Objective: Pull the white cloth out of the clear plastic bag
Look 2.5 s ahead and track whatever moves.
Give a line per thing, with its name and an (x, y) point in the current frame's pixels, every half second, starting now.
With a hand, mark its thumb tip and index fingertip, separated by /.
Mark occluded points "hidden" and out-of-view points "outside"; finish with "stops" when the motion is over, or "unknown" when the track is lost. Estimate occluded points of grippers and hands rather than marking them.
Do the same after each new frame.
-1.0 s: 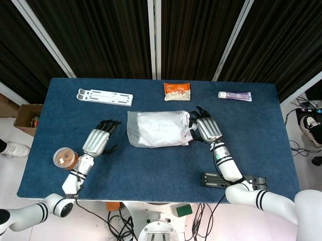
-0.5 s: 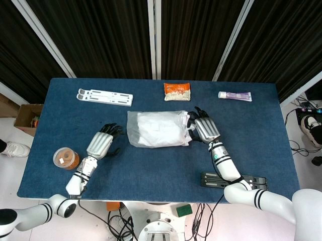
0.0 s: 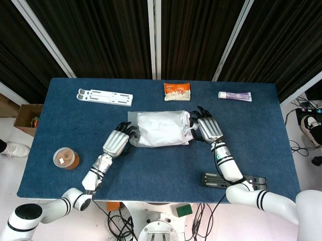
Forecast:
clear plastic bag: (158, 129) (158, 129) (148, 133) (128, 141) (126, 143) (126, 144)
white cloth: (163, 129) (163, 129) (172, 133) (190, 141) (198, 143) (198, 143)
left robot hand: (132, 145)/(136, 134) (132, 142)/(134, 136) (119, 144)/(120, 138) (95, 149)/(96, 141) (85, 153)/(86, 140) (58, 159)/(53, 128)
right robot hand: (192, 130)/(192, 122) (192, 130)/(191, 123) (207, 131)/(207, 124) (235, 130)/(234, 123) (244, 137)/(243, 119) (258, 143)/(263, 113)

